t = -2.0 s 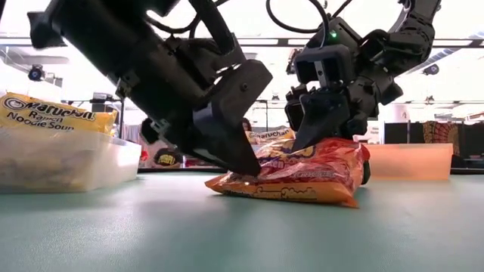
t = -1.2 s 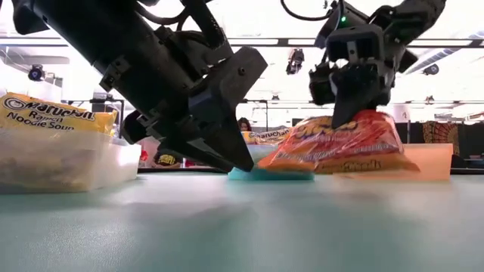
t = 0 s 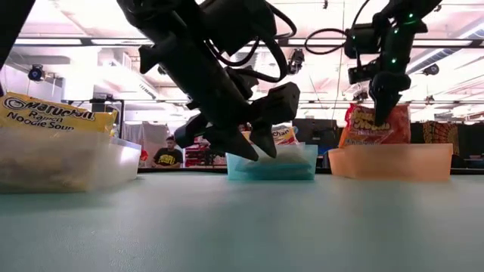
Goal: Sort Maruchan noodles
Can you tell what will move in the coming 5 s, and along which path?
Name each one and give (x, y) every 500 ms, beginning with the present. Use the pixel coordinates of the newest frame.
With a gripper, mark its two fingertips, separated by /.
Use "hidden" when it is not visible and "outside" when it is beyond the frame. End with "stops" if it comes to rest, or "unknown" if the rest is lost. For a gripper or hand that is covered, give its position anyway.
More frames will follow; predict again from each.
red-orange Saucy Noods packet: (376, 136) (382, 149) (384, 154) stops
red-orange Saucy Noods packet: (123, 162) (123, 162) (123, 162) (123, 162) (123, 162) (142, 164) (163, 165) (169, 163) stops
left gripper: (257, 159)/(275, 157) (254, 157)/(272, 154) (237, 127)/(253, 125) (163, 119)/(173, 121) (119, 144)/(129, 145) (135, 157)/(142, 157) (154, 159)/(161, 158) (151, 158)/(157, 156) (165, 157)/(172, 155) (178, 156)/(186, 154) (191, 153)/(199, 151)
right gripper: (378, 126)/(382, 124) (368, 119)/(373, 115) (327, 95)/(335, 97) (311, 103)/(321, 107) (311, 118)/(321, 122) (312, 113)/(321, 117) (312, 112)/(322, 116) (315, 113)/(324, 117) stops

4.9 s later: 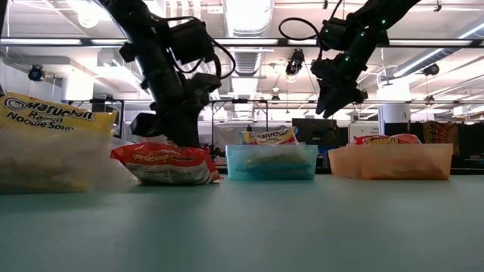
red-orange Saucy Noods packet: (166, 164) (171, 165) (176, 165) (179, 166) (189, 167) (206, 165) (206, 165) (206, 165) (210, 167) (231, 168) (264, 168)
left gripper: (189, 155)/(198, 153) (196, 144)/(204, 142) (204, 134)/(210, 131) (189, 138)/(195, 136) (184, 148)/(191, 146) (205, 145)/(211, 142) (198, 150)/(205, 147) (198, 143)/(203, 141) (179, 157)/(185, 155) (180, 165)/(188, 163) (191, 162)/(198, 160)

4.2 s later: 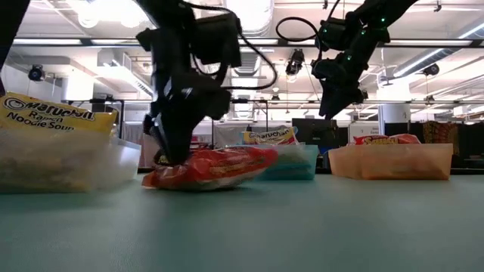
red-orange Saucy Noods packet: (212, 168) (245, 168) (278, 168) (296, 168) (294, 169) (292, 171) (285, 171) (285, 170) (283, 168) stops
left gripper: (173, 166)/(181, 165) (185, 164)/(192, 162) (196, 161)/(202, 159) (203, 152)/(208, 150) (203, 134)/(209, 132) (203, 116)/(209, 113) (229, 124)/(235, 120) (240, 171)/(248, 167) (238, 174)/(247, 170) (233, 177)/(243, 172) (235, 178)/(245, 172)
right gripper: (319, 116)/(327, 119) (320, 110)/(327, 113) (320, 105)/(326, 107) (323, 111)/(328, 112) (327, 133)/(333, 135) (332, 154)/(339, 157) (312, 149)/(320, 152) (316, 131)/(323, 133) (330, 91)/(338, 100) (325, 72)/(335, 82) (327, 92)/(342, 107)

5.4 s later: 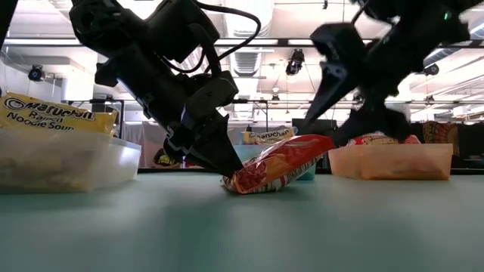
red-orange Saucy Noods packet: (384, 154) (384, 154) (384, 154) (384, 154) (384, 154) (384, 154) (384, 154) (383, 155) (379, 156) (375, 157) (374, 157)
red-orange Saucy Noods packet: (280, 165) (280, 165) (279, 165) (277, 166) (289, 159) (320, 140) (352, 122) (374, 115) (384, 126) (394, 137) (397, 142)
left gripper: (234, 178)/(244, 172) (234, 178)/(244, 172) (233, 178)/(242, 173) (231, 178)/(240, 173) (227, 174)/(236, 169) (219, 163)/(228, 158) (211, 152)/(221, 147) (208, 142)/(217, 137) (211, 136)/(220, 131) (214, 129)/(223, 126) (189, 117)/(197, 114)
right gripper: (305, 125)/(327, 147) (282, 139)/(310, 165) (269, 146)/(299, 171) (261, 150)/(291, 171) (272, 146)/(298, 162) (308, 130)/(327, 141) (344, 114)/(356, 119) (371, 108)/(378, 109) (383, 117)/(388, 117) (395, 127)/(399, 124) (385, 116)/(389, 115)

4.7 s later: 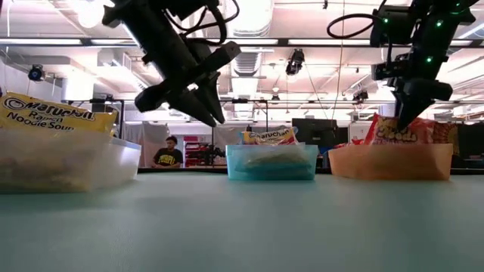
left gripper: (215, 126)/(224, 123) (172, 111)/(180, 107) (129, 95)/(136, 92) (119, 84)/(123, 79) (122, 73)/(125, 66) (123, 72)/(125, 65) (124, 78)/(126, 71) (124, 83)/(127, 76) (125, 85)/(127, 79) (125, 85)/(127, 78) (124, 81)/(126, 74)
right gripper: (399, 131)/(403, 127) (375, 106)/(380, 106) (351, 81)/(357, 86) (338, 62)/(346, 70) (327, 61)/(336, 72) (327, 74)/(335, 87) (335, 88)/(343, 102) (342, 103)/(350, 116) (345, 107)/(353, 120) (350, 93)/(356, 108) (365, 46)/(367, 65)

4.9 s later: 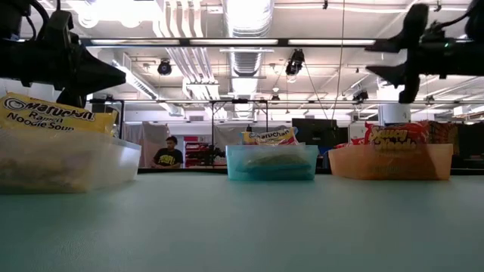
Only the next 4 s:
right gripper: (364, 48)/(365, 67) (372, 38)/(372, 57) (380, 27)/(379, 47) stops

